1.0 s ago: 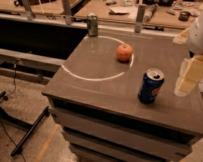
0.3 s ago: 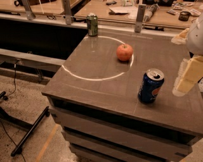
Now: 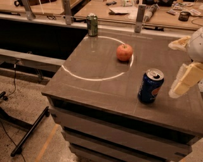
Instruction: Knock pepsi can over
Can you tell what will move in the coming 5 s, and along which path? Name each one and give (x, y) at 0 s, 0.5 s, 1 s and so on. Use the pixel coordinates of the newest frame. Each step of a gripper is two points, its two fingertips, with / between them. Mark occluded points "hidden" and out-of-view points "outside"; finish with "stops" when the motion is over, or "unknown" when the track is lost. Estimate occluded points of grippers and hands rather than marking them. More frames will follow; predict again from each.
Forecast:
blue Pepsi can: (151, 86) (151, 86) (151, 86) (151, 86) (151, 86) (151, 86) (150, 84) (149, 82) (149, 80) (150, 78) (150, 77)
robot gripper: (172, 95)/(169, 46) (165, 97)/(163, 51) (164, 100)/(162, 56) (163, 103)/(162, 61) (160, 105)/(160, 62) (155, 101)/(156, 64) (151, 93)/(152, 69) (149, 88)/(150, 71) (148, 86)/(150, 69) (148, 84)/(148, 67) (147, 83)/(146, 65)

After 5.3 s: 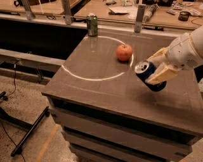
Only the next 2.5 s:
blue Pepsi can: (150, 76) (152, 79) (154, 82) (156, 84) stops
robot gripper: (147, 81)/(145, 64) (149, 85)/(146, 68) (151, 88)/(147, 71) (152, 91)/(149, 73) stops

